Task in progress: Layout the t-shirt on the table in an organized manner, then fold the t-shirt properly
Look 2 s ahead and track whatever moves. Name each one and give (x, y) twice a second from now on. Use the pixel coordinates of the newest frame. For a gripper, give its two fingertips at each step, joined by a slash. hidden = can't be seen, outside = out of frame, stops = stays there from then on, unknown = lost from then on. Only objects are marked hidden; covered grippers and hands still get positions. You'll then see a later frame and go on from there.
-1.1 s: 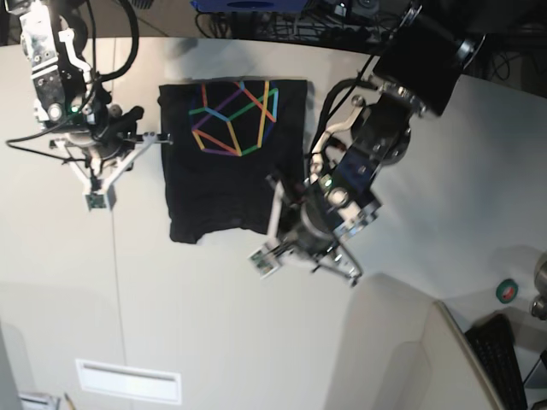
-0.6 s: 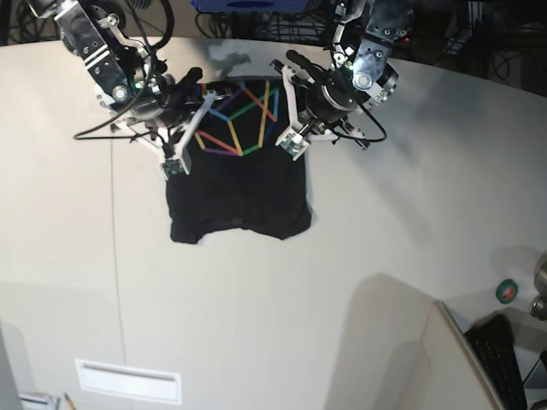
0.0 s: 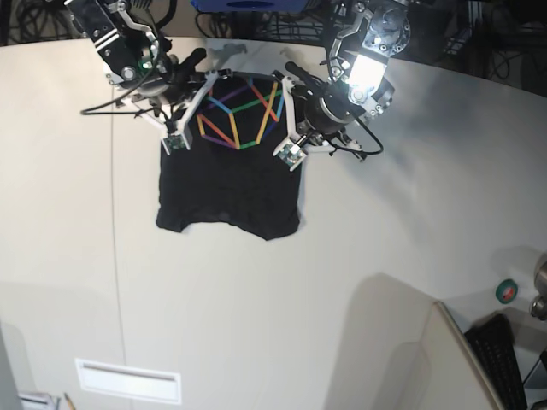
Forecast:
robot's left gripper: (291, 136)/(291, 136) (341, 87)/(341, 87) outside outside (325, 2)/(325, 2)
robot's right gripper: (192, 115)/(192, 115) (99, 128)/(99, 128) outside outside outside

